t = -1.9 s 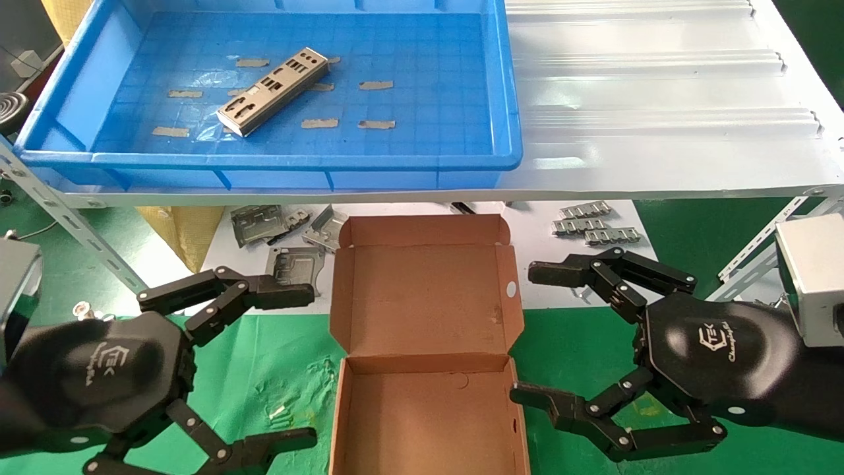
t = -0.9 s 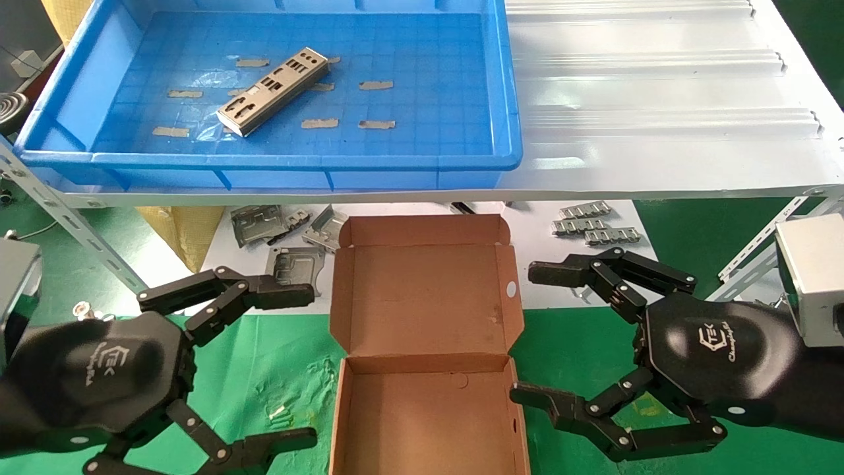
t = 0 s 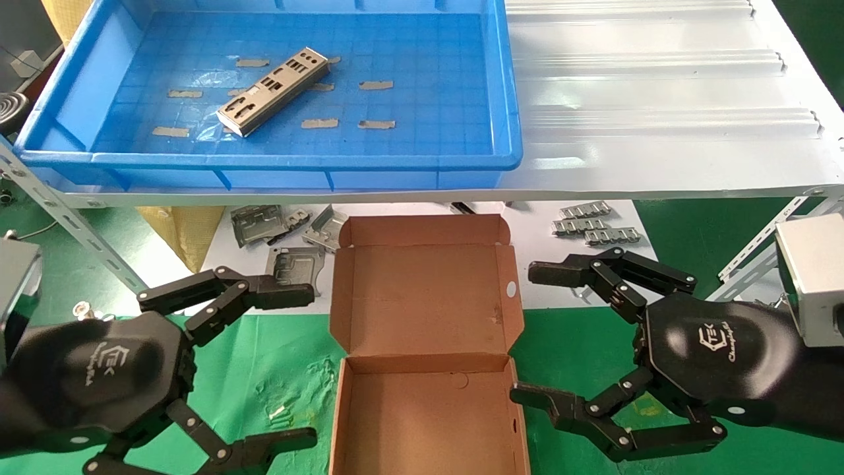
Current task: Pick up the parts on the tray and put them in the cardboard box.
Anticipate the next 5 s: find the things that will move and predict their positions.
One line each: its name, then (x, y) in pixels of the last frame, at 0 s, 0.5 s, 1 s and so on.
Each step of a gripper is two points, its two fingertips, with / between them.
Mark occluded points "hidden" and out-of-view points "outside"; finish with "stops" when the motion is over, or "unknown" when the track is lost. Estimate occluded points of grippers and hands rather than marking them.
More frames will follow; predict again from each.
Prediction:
robot's left gripper: (305, 424)/(305, 309) (305, 424)/(305, 309) (305, 424)/(305, 309) (305, 424)/(305, 309) (310, 386)/(305, 281) (333, 154)/(303, 94) (340, 81)/(304, 35) (319, 78)/(281, 38) (307, 70)/(265, 37) (312, 77)/(270, 46) (313, 79)/(274, 49)
robot's right gripper: (518, 391)/(527, 270) (517, 390)/(527, 271) (510, 377)/(519, 278) (500, 349)/(505, 297) (498, 329)/(499, 314) (498, 324)/(499, 318) (498, 324)/(499, 318) (498, 325)/(499, 318) (498, 337)/(501, 307) (505, 366)/(513, 285) (515, 386)/(524, 273)

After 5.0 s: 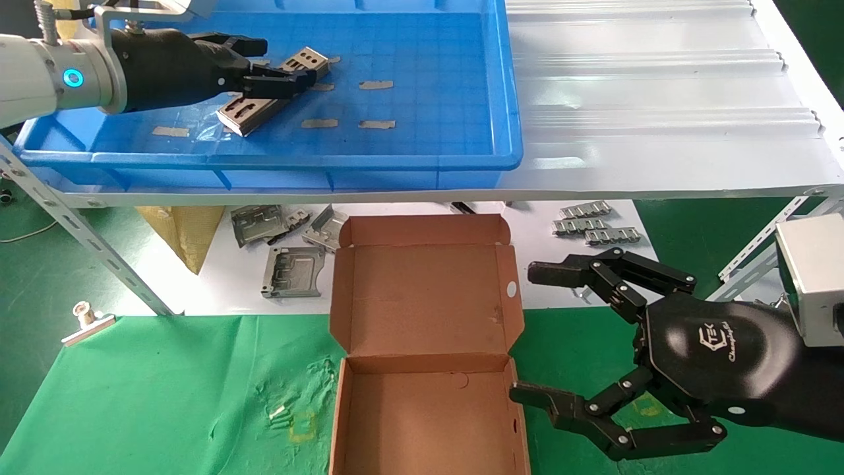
metal I/O shield plate: (273, 90) (273, 90) (268, 86) (270, 79) (267, 82) (266, 82) (268, 87) (266, 87) (265, 76) (266, 61) (315, 127)
metal I/O shield plate: (273, 92) (273, 92) (269, 88) (272, 87) (270, 87) (269, 87) (269, 90) (269, 90) (271, 90) (293, 117) (298, 124)
robot's left gripper: (313, 79)/(274, 49) (314, 73)/(286, 52) (309, 65)/(293, 52) (310, 61)/(294, 48) (307, 65)/(291, 52) (308, 66)/(291, 53) (308, 70)/(291, 57) (306, 68)/(290, 55) (306, 55)/(290, 42) (311, 42)/(295, 28) (367, 106)/(358, 86)

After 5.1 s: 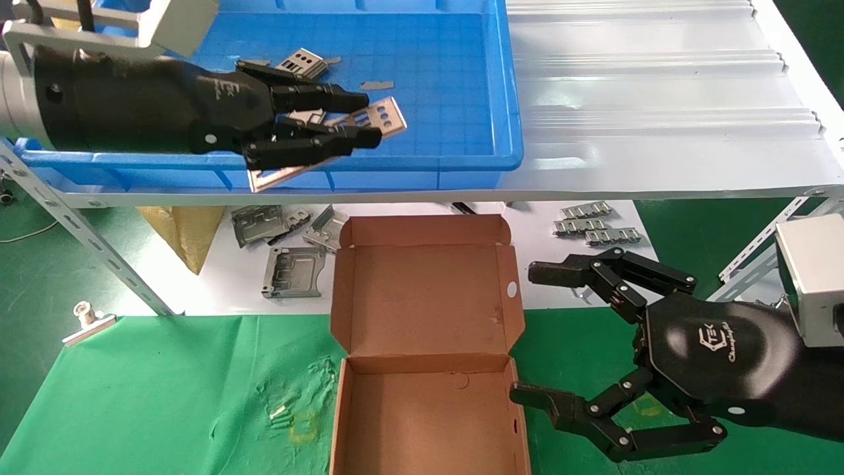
metal I/O shield plate: (327, 144) (398, 395) (417, 395) (433, 395) stops
robot's left gripper: (376, 138)/(369, 116) (419, 360)/(420, 332) (460, 412)/(459, 388) (468, 407)/(467, 381) (476, 415)/(471, 367) (463, 421)/(455, 351) (447, 409)/(437, 335) (410, 388)/(400, 311) (368, 382)/(359, 297) (325, 401)/(321, 299) (301, 431)/(302, 312)

